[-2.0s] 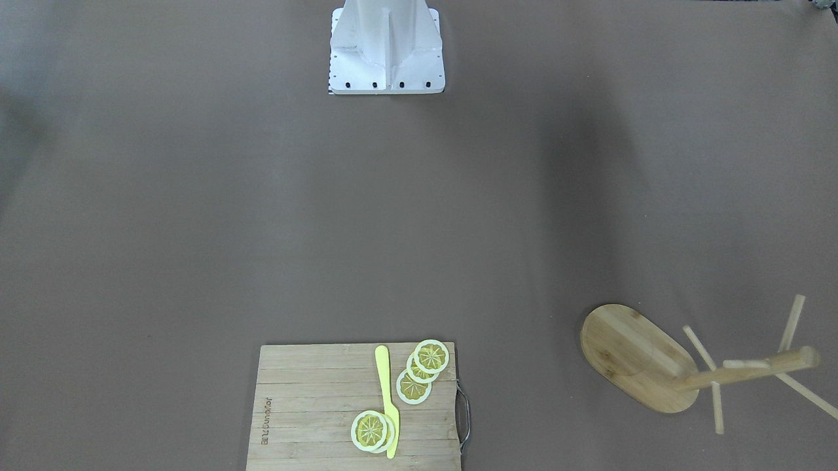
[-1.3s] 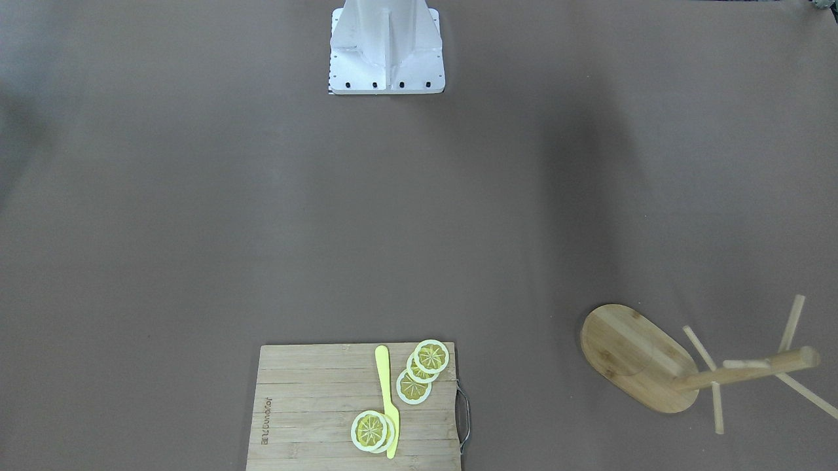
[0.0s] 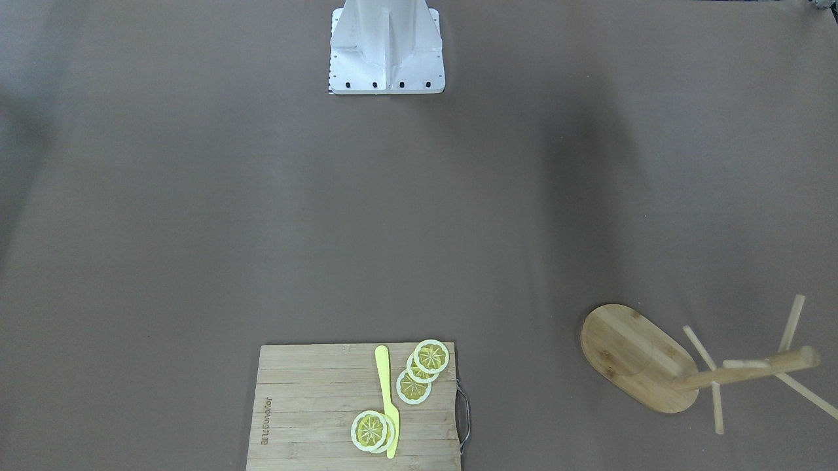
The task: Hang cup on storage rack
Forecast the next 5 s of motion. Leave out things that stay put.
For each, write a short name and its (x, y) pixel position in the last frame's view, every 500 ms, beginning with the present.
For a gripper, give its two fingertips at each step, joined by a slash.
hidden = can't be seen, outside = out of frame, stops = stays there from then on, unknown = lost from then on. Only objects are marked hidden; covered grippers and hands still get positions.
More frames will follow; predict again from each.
dark teal mug: hidden hidden hidden (58, 272) (165, 239) (271, 207) (346, 193) (390, 190) (394, 193) stops
robot's right gripper: outside outside outside (43, 268)/(42, 267) (182, 242)/(180, 241) (282, 205)/(281, 204) (367, 199)/(366, 197) (400, 189)/(399, 188) (404, 197)/(402, 194) (398, 220)/(383, 196) (332, 236)/(295, 200)

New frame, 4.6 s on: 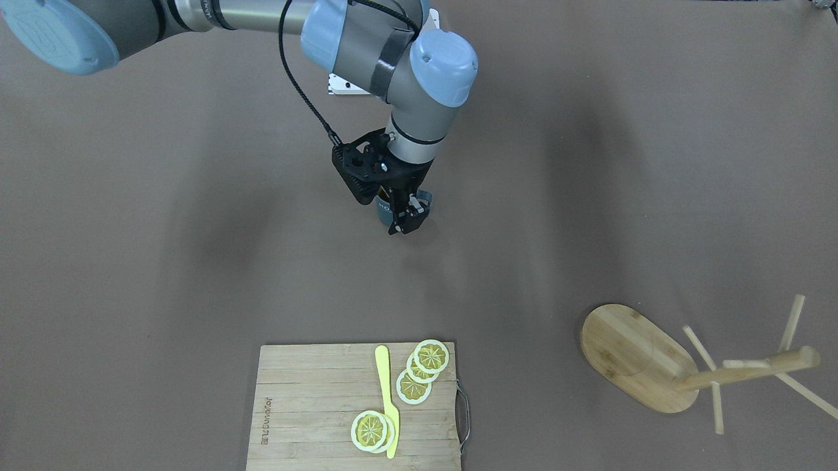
robot's left gripper: outside outside (823, 172)/(770, 143) (753, 181)/(705, 147) (673, 195)/(629, 162) (593, 202)/(552, 172) (515, 206)/(477, 180) (469, 214)/(435, 189) (446, 217)/(418, 196) (435, 217)/(418, 204) (432, 216)/(419, 206)
robot's right gripper: (395, 228)/(374, 197) (310, 237)/(271, 203) (183, 246)/(126, 222) (40, 246)/outside outside outside outside stops

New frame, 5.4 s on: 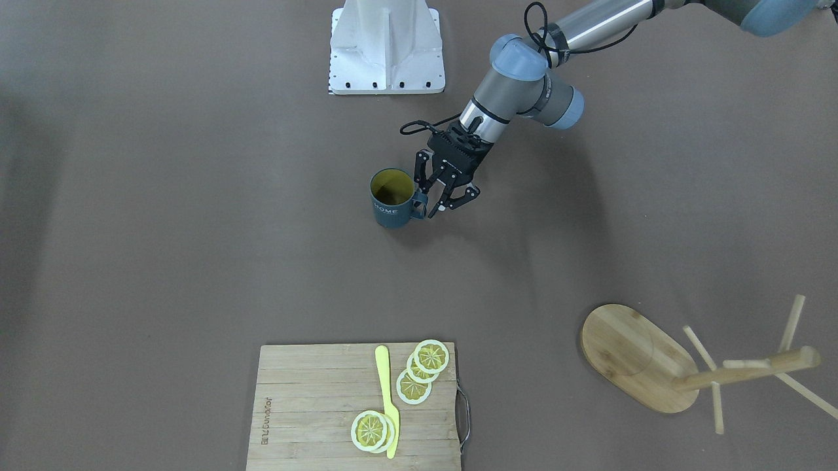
dark teal mug: (395, 198) (395, 198) (397, 194) (401, 194) (413, 206) (442, 226) (484, 252) (530, 280) (584, 314) (635, 346) (651, 349)
robot's left gripper: (429, 216)/(416, 206) (426, 216)/(417, 209) (422, 212)/(420, 211) (424, 217)/(422, 216) (437, 227)/(435, 226) (453, 236)/(451, 236) (495, 248)/(494, 248) (524, 260)/(523, 261) (546, 287)/(547, 288) (600, 316)/(602, 318) (626, 323)/(628, 325)

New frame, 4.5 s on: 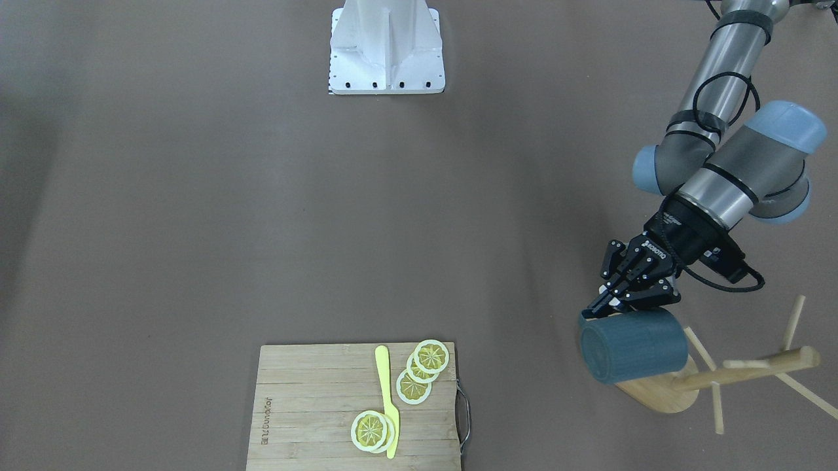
dark teal mug: (634, 345) (649, 349) (665, 352) (680, 356) (693, 363) (713, 369) (731, 375) (727, 375) stops
robot's left gripper: (596, 315)/(598, 316) (625, 323)/(627, 325) (631, 320)/(633, 322) (626, 322)/(628, 324) (633, 327)/(635, 328) (663, 340)/(666, 342) (677, 345)/(680, 347) (682, 347)/(685, 348) (668, 348)/(671, 349) (662, 345)/(667, 348) (643, 329)/(688, 354)

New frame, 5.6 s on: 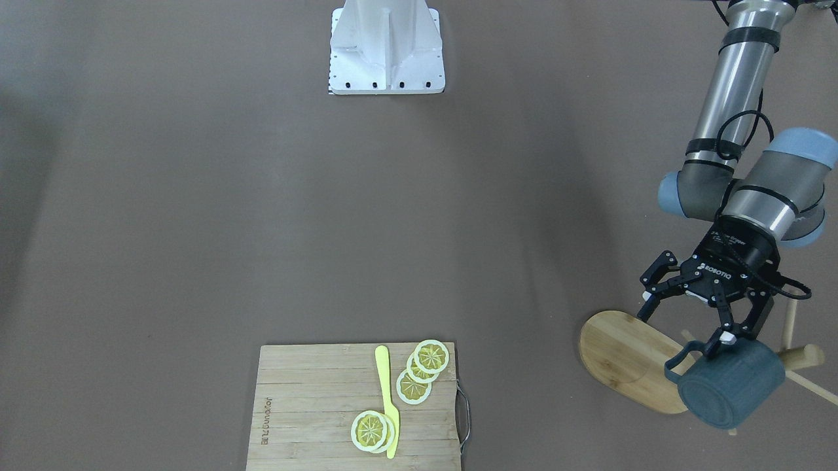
robot's left gripper: (647, 322)/(707, 354) (668, 311)/(734, 343) (659, 258)/(717, 283) (652, 203)/(695, 212) (683, 176)/(704, 157) (746, 186)/(733, 154) (817, 202)/(775, 175) outside outside outside outside

